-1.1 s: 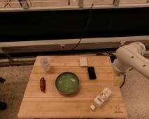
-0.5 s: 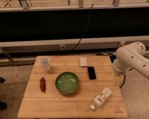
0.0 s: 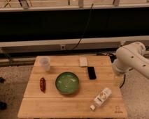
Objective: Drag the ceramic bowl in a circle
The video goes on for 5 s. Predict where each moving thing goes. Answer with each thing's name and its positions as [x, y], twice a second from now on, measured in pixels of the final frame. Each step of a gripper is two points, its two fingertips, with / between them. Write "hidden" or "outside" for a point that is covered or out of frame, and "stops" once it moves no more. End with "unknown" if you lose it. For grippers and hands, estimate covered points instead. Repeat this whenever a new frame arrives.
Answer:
robot's right gripper: [115, 86]/[111, 69] [115, 86]/[111, 69] [109, 86]/[103, 69] [105, 87]/[97, 70] [98, 87]/[89, 71] [93, 88]/[83, 74] [92, 89]/[82, 76] [91, 90]/[80, 77] [90, 90]/[79, 78] [90, 90]/[78, 78] [89, 90]/[77, 79]

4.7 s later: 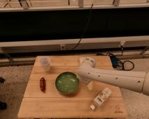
green ceramic bowl: [67, 83] [67, 83] [67, 83] [68, 83] [69, 80] [70, 77] [71, 76] [73, 75] [75, 74] [76, 72] [76, 71]
robot's right gripper: [89, 90]/[78, 79] [88, 90]/[77, 79] [86, 89]/[77, 80] [83, 87]/[78, 82] [81, 84]/[80, 83] [80, 84]/[79, 83] [79, 83]/[78, 82] [80, 83]/[79, 81] [82, 82]/[81, 80] [83, 78]/[82, 77] [82, 76]/[81, 75]

